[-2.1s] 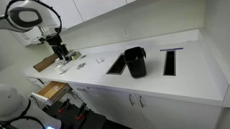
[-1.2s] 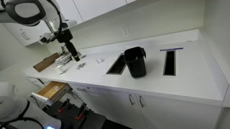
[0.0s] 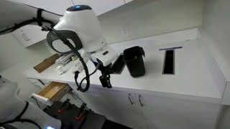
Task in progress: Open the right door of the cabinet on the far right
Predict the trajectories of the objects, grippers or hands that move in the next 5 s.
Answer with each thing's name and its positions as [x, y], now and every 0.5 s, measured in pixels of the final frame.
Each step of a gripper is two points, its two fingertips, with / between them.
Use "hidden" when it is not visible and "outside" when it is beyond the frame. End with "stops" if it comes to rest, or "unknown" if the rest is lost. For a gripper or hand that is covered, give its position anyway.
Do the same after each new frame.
gripper: [111, 87]/[112, 74] [116, 98]/[121, 83] [126, 116]/[135, 102] [126, 115]/[137, 105] [129, 113]/[141, 106] [130, 110]/[143, 107] [130, 108]/[142, 106] [130, 104]/[143, 103] [133, 102]/[145, 101] [136, 100]/[142, 99] [139, 99]/[140, 99]

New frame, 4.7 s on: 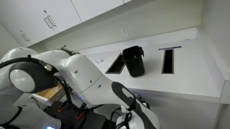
white cabinet door with metal handle: [178, 118] [178, 118] [178, 120] [184, 123] [194, 125] [199, 126] stops
gripper: [137, 99]/[140, 99] [138, 100]/[140, 100] [138, 109]/[139, 109] [139, 124]/[141, 124] outside outside outside outside outside [126, 128]/[139, 116] [134, 115]/[138, 112]

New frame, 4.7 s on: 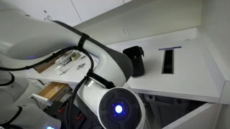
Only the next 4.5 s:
white cabinet door with metal handle: [199, 126] [199, 126] [199, 126] [202, 126] [207, 126] [213, 127] [218, 127] [221, 127] stops
gripper: [130, 121]/[139, 113] [138, 116]/[138, 115] [140, 127]/[140, 127] outside outside outside outside [150, 128]/[150, 128] [134, 112]/[134, 111] [127, 104]/[127, 104]

